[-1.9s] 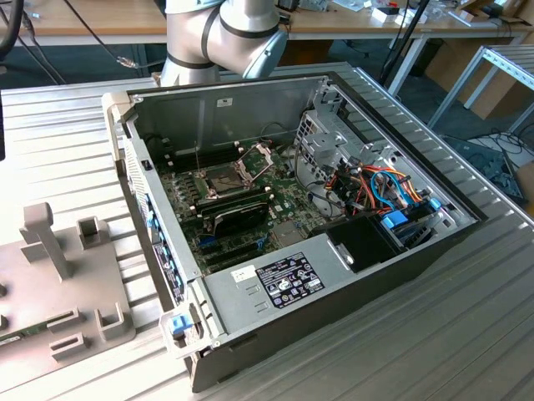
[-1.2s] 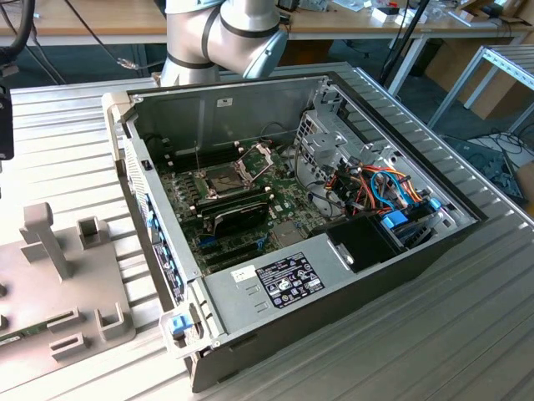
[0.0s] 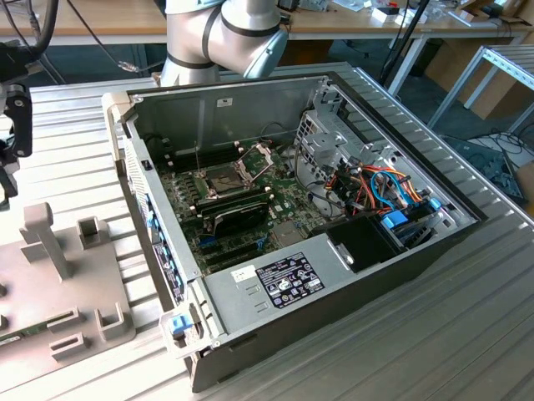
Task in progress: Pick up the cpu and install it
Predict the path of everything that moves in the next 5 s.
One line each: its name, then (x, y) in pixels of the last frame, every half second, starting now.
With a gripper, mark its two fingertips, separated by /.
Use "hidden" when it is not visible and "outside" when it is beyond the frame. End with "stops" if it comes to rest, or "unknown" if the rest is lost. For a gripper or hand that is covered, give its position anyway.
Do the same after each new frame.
silver square CPU: (0, 198) (0, 197) (0, 196) (0, 195) (0, 194) (1, 193) (4, 192) (7, 191) (10, 191) (14, 190) (18, 189)
gripper: (15, 196)/outside (20, 195)/outside (23, 194)/outside (26, 194)/outside (34, 192)/outside (34, 192)/outside (35, 192)/outside (40, 191)/outside (44, 190)/outside (48, 189)/outside (52, 188)/outside

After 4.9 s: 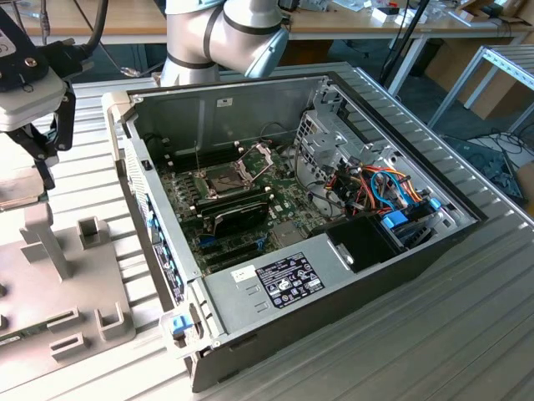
silver square CPU: (18, 189) (22, 188) (25, 188) (26, 187) (30, 186) (34, 185) (39, 184) (43, 184) (43, 184) (45, 183) (48, 182)
gripper: (51, 188)/outside (55, 187)/(3, 200) (58, 187)/(6, 200) (59, 186)/(7, 199) (62, 186)/(11, 199) (66, 185)/(15, 198) (69, 184)/(19, 197) (72, 183)/(23, 196) (74, 183)/(24, 196) (75, 183)/(25, 196) (79, 182)/(30, 194)

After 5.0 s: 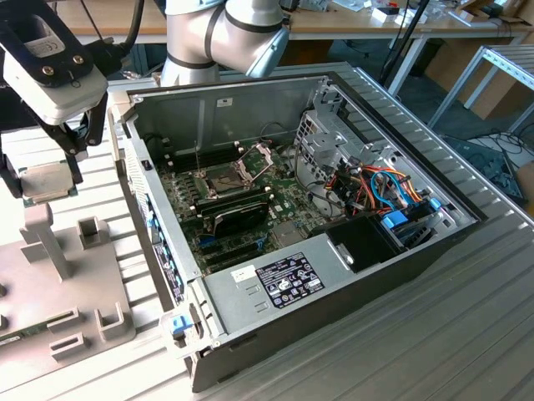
silver square CPU: (48, 182) (58, 180) (65, 179) (71, 178) (75, 177) (78, 176) (85, 175) (93, 174) (99, 172) (105, 171) (110, 170)
gripper: (79, 182)/(30, 194) (86, 180)/(38, 193) (93, 179)/(45, 191) (99, 178)/(52, 189) (104, 176)/(58, 188) (105, 176)/(58, 188) (110, 175)/(64, 187) (118, 173)/(73, 185) (125, 172)/(81, 183) (130, 171)/(87, 182) (138, 169)/(95, 180)

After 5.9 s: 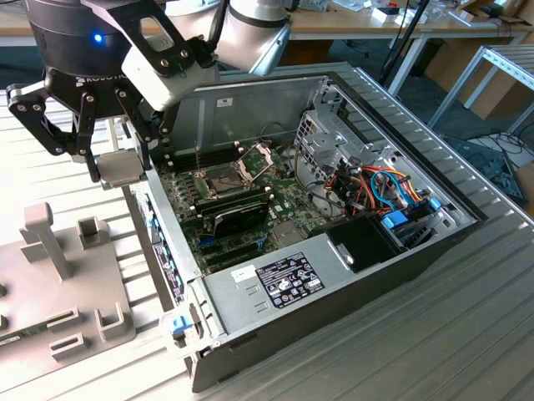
silver square CPU: (120, 168) (122, 168) (124, 167) (128, 166) (132, 165) (137, 165) (142, 164) (154, 161) (159, 160) stops
gripper: (143, 168)/(101, 179) (143, 168)/(101, 179) (145, 167)/(103, 178) (150, 166)/(109, 177) (155, 165)/(114, 176) (159, 164)/(118, 175) (164, 163)/(124, 174) (177, 160)/(138, 170) (180, 160)/(141, 170) stops

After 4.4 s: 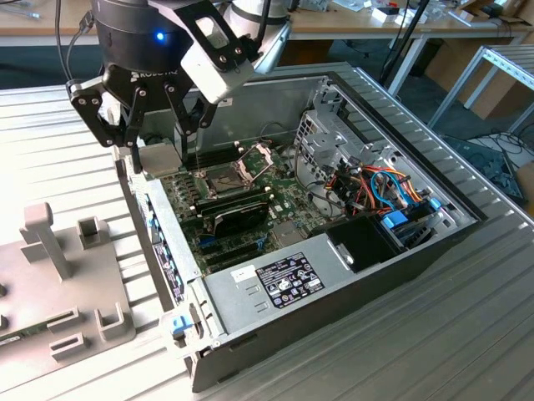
silver square CPU: (159, 160) (162, 159) (166, 158) (170, 158) (171, 157) (172, 157) (180, 156) (189, 154) (198, 152) (207, 151) (220, 148)
gripper: (180, 160)/(141, 170) (181, 160)/(143, 169) (185, 159)/(147, 168) (189, 158)/(152, 167) (190, 158)/(153, 167) (190, 157)/(153, 167) (194, 157)/(157, 166) (202, 155)/(165, 164) (212, 153)/(177, 162) (222, 151)/(187, 159) (233, 148)/(200, 156)

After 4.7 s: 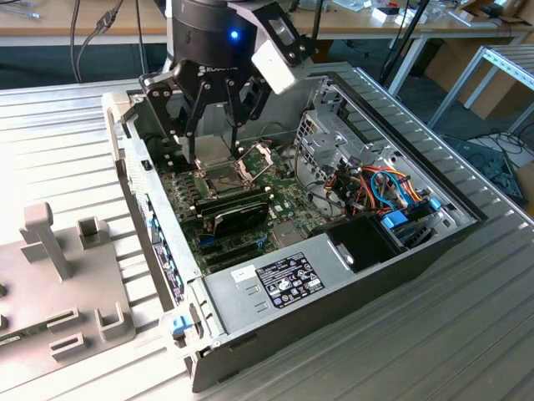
silver square CPU: (212, 150) (225, 147) (235, 145) (239, 145) (239, 145) (239, 145) (244, 143) (252, 142) (263, 139) (272, 137) (275, 134)
gripper: (226, 150)/(192, 158) (239, 146)/(206, 154) (249, 143)/(218, 151) (252, 142)/(220, 151) (252, 142)/(220, 150) (252, 142)/(221, 150) (255, 142)/(224, 150) (264, 140)/(234, 148) (273, 138)/(244, 146) (282, 136)/(254, 143) (286, 133)/(258, 141)

